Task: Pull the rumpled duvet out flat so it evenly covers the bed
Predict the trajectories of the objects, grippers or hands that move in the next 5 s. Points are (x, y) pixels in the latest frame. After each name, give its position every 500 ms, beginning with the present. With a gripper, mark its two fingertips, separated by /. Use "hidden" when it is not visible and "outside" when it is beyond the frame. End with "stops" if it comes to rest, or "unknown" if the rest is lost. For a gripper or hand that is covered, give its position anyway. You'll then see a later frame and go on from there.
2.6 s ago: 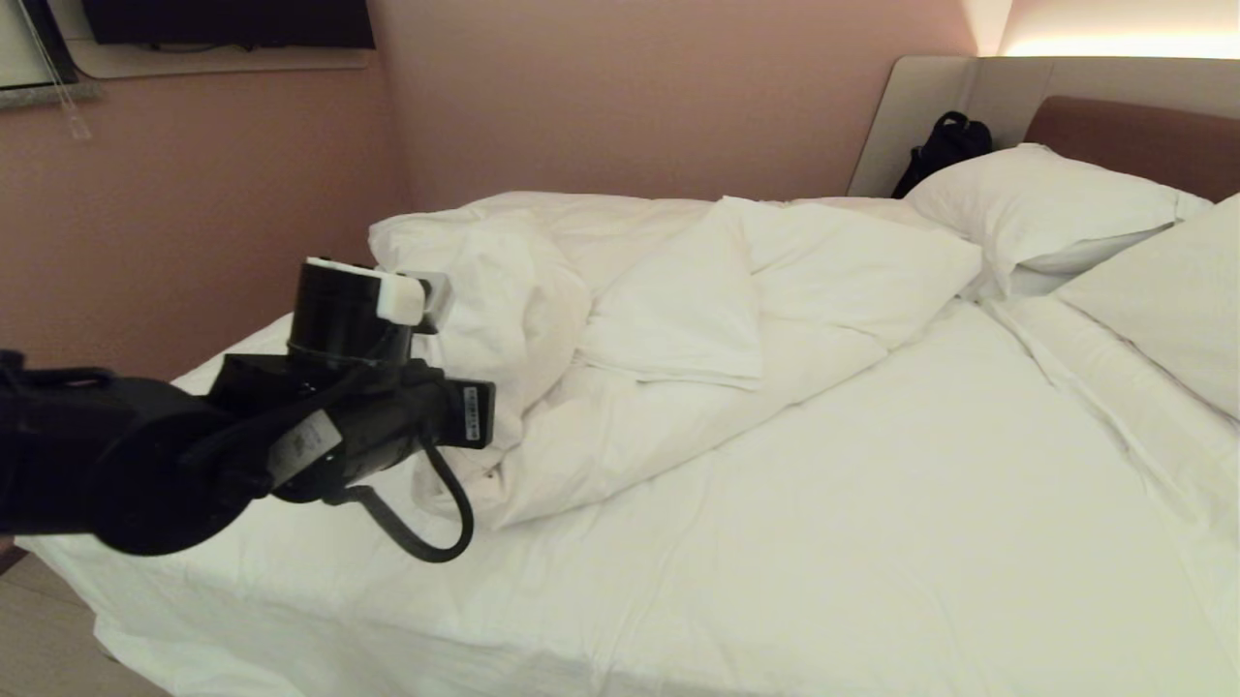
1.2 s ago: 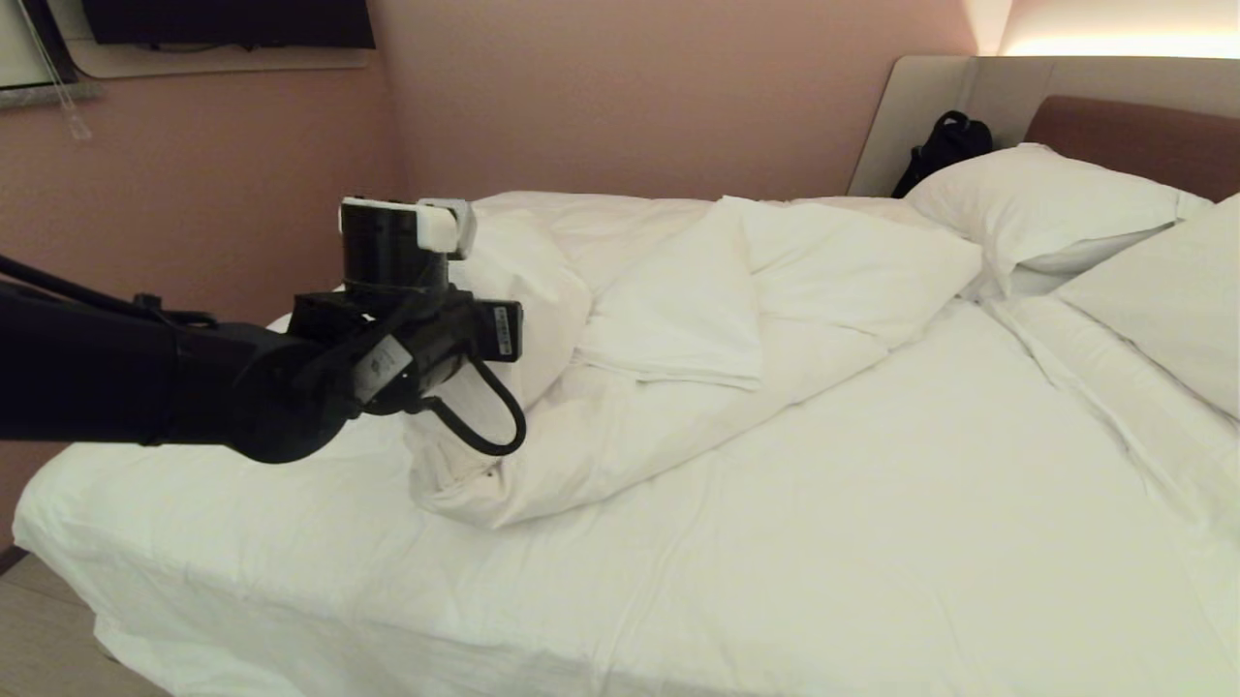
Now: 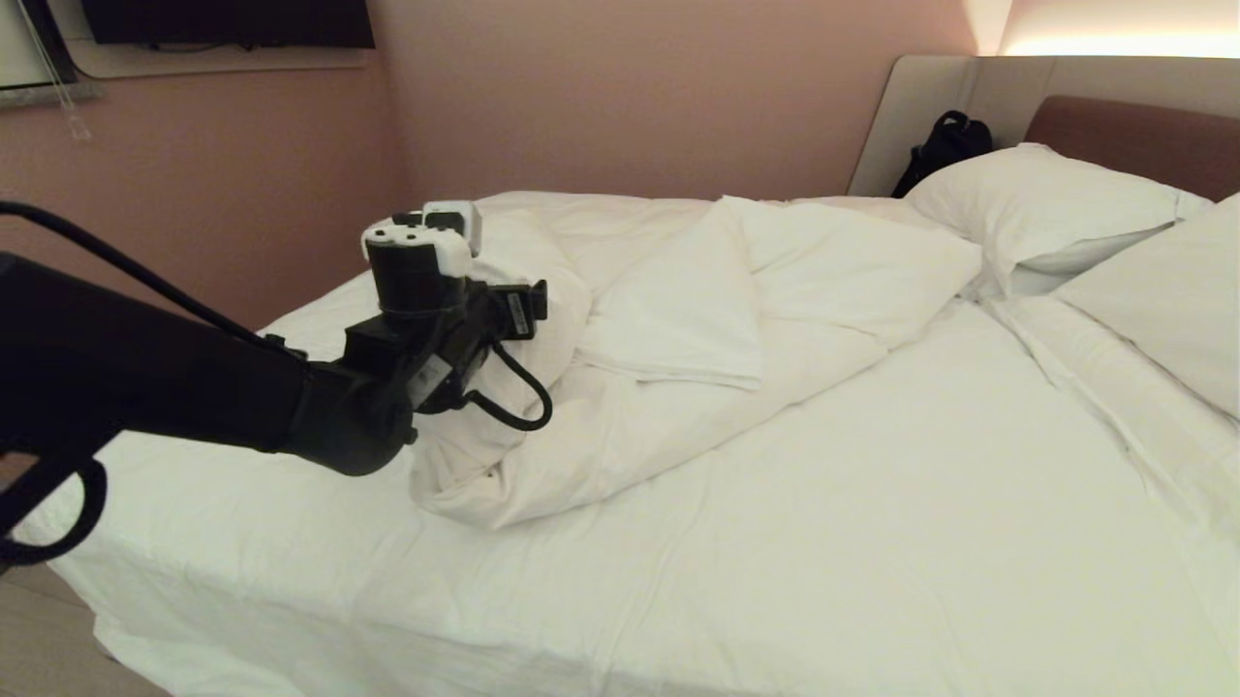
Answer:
white duvet: (635, 325) (635, 325) (635, 325) (635, 325) (633, 327) (616, 332) (594, 338) (573, 344) (553, 362) (549, 373) (546, 379)
robot's left gripper: (439, 285)/(527, 280) (438, 296)/(525, 292) (440, 302)/(527, 298) (460, 299)/(503, 297) (461, 291)/(467, 290) (353, 279)/(359, 278) (276, 329)/(282, 329) (182, 363)/(190, 362) (156, 461)/(165, 460) (168, 538)/(176, 538) (175, 579)/(183, 578)

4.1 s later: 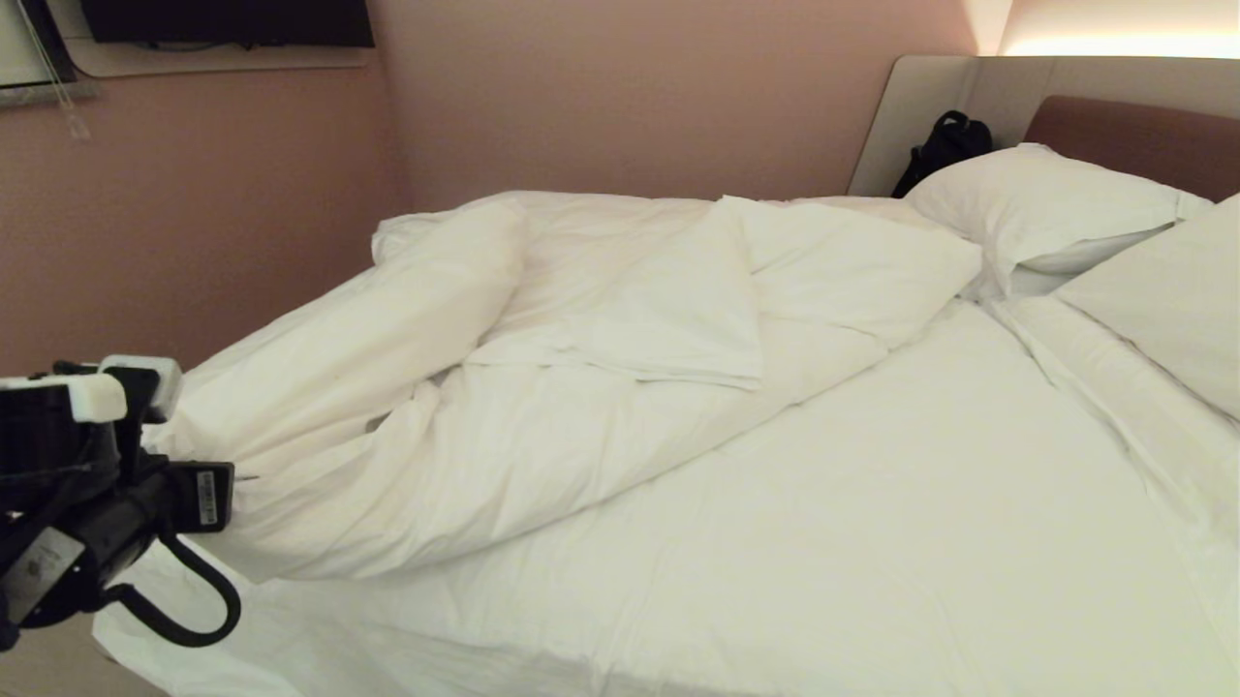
robot's left gripper: (158, 473)/(166, 473) (169, 545)/(177, 544) (172, 582)/(188, 581) (143, 531)/(232, 518) (74, 399)/(195, 363) (92, 332)/(151, 312) (137, 343)/(139, 342) (150, 373)/(153, 372) (177, 413)/(179, 412) (217, 435)/(219, 434) (229, 432)/(230, 431)

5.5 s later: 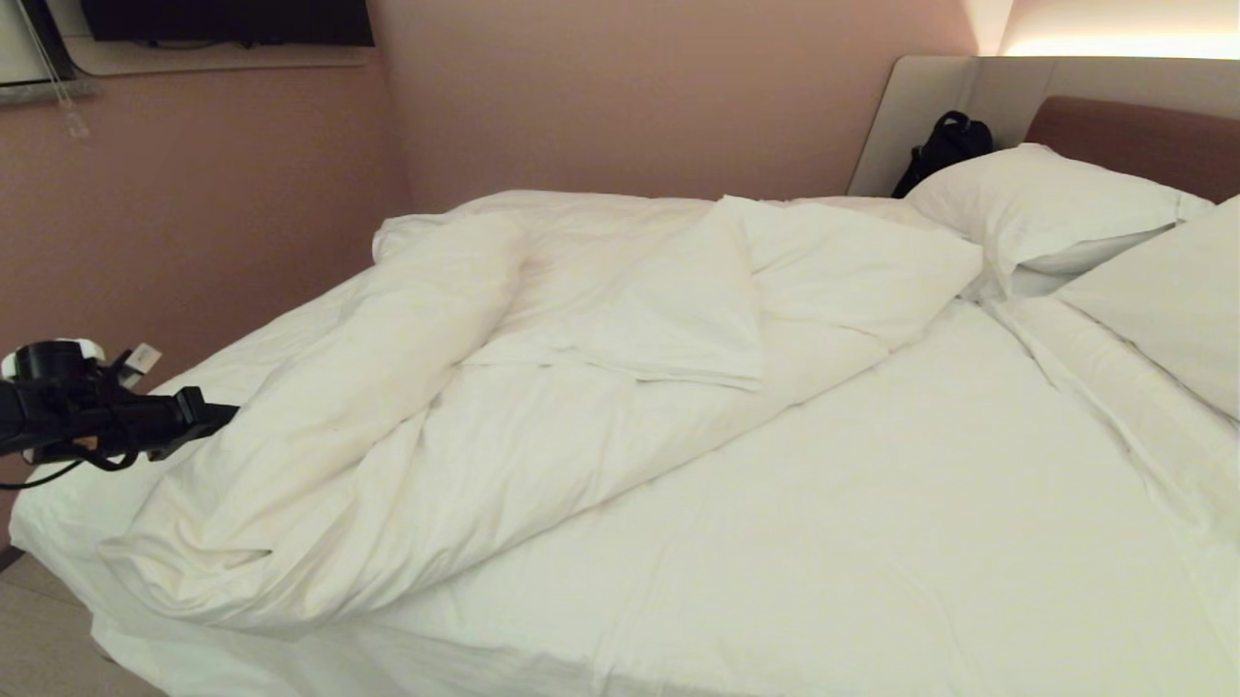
white duvet: (542, 381) (542, 381) (542, 381) (546, 380) (550, 378) (548, 378) (543, 381) (533, 380) (519, 377) (503, 371) (493, 365)
robot's left gripper: (227, 430)/(240, 419) (226, 431)/(254, 408) (257, 430)/(291, 407) (297, 428)/(334, 406) (323, 426)/(363, 406) (328, 421)/(348, 411) (285, 419)/(286, 419) (201, 414)/(202, 414) (160, 359)/(162, 358) (120, 298)/(122, 298) (83, 273)/(85, 272)

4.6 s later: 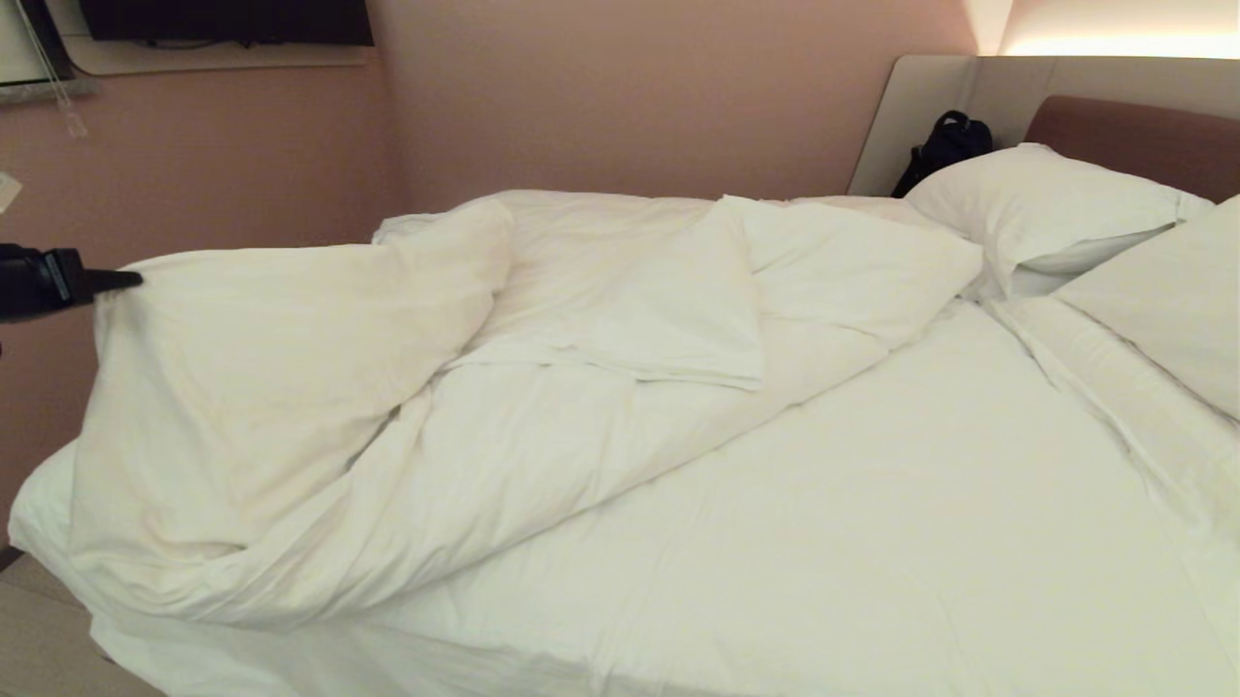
robot's left gripper: (114, 289)/(115, 288) (76, 273)/(79, 272) (60, 327)/(63, 326) (80, 366)/(83, 365) (21, 354)/(82, 341) (103, 311)/(163, 301) (269, 313)/(271, 313) (318, 320)/(320, 321) (380, 321)/(382, 321) (398, 328)/(400, 328) (400, 323)/(437, 331)

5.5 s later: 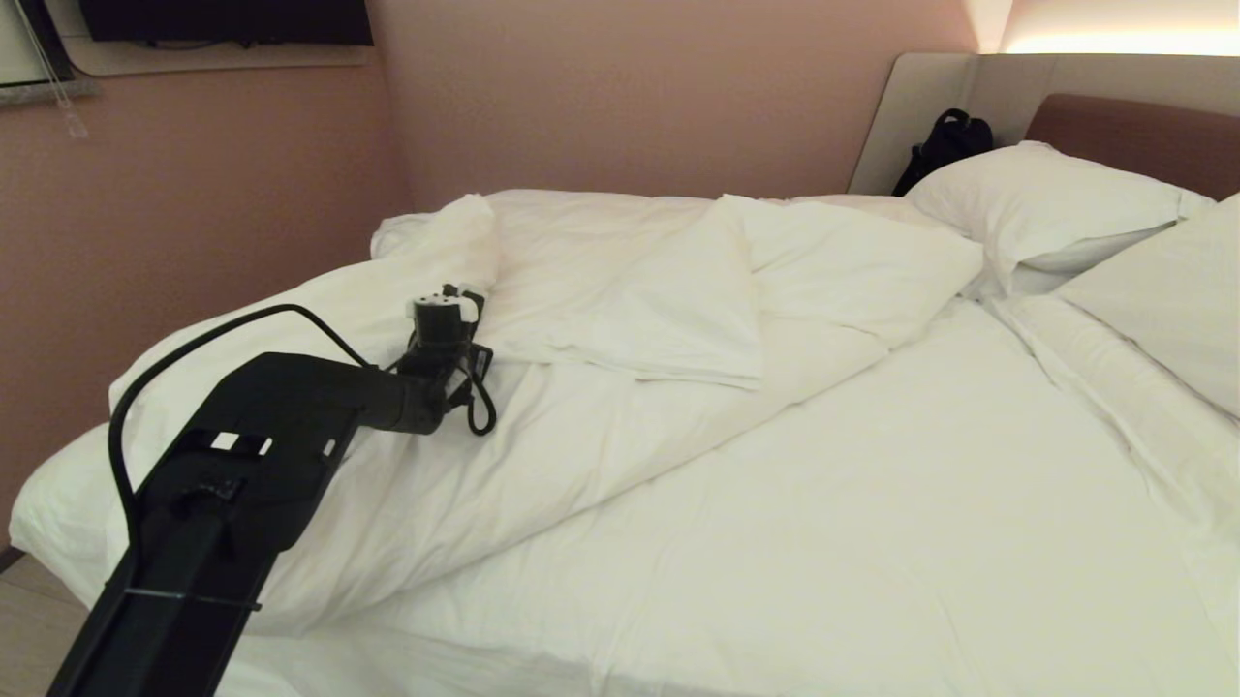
robot's left gripper: (408, 329)/(463, 344) (394, 336)/(456, 353) (352, 338)/(418, 356) (308, 349)/(377, 366) (307, 354)/(350, 363) (292, 342)/(296, 342) (198, 349)/(203, 349) (188, 373)/(193, 373) (179, 368)/(217, 369) (179, 330)/(252, 325) (239, 303)/(315, 293)

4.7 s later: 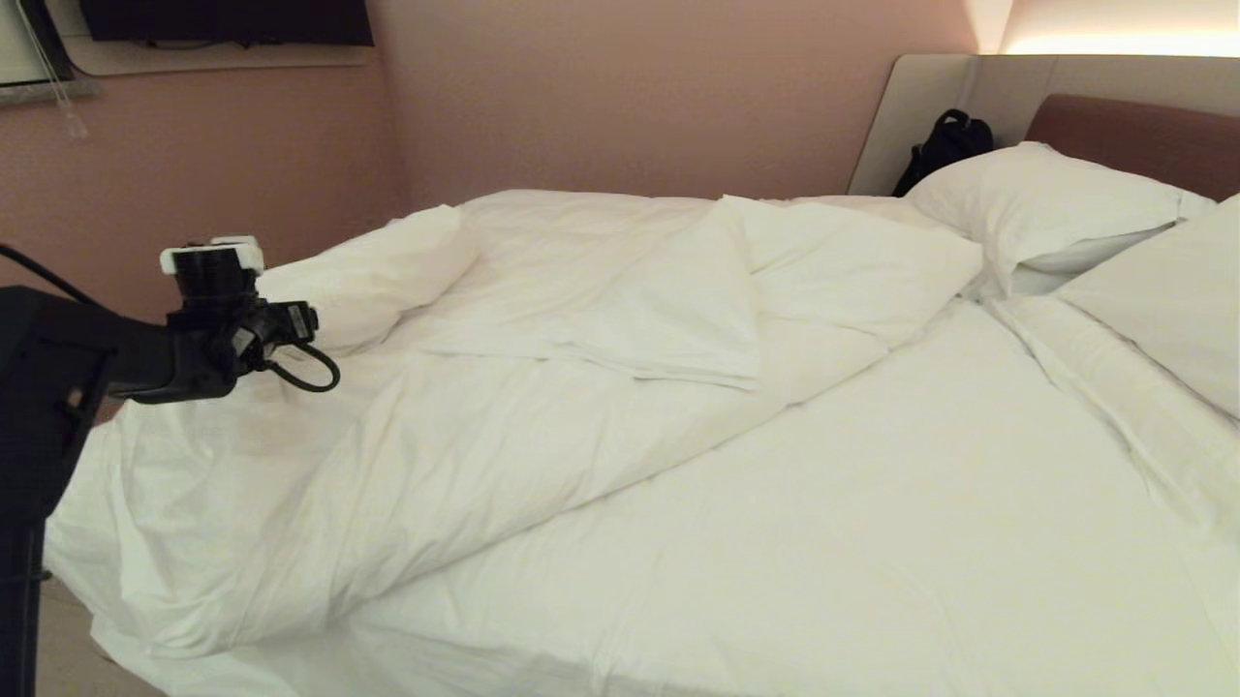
robot's left gripper: (213, 324)/(289, 313) (258, 285)/(309, 280) (300, 290)/(302, 291) (304, 288)/(305, 288) (307, 294)/(309, 294) (304, 289)/(307, 289) (285, 299)/(318, 309) (254, 298)/(315, 317) (241, 315)/(310, 338) (248, 315)/(298, 332) (267, 319)/(270, 320)

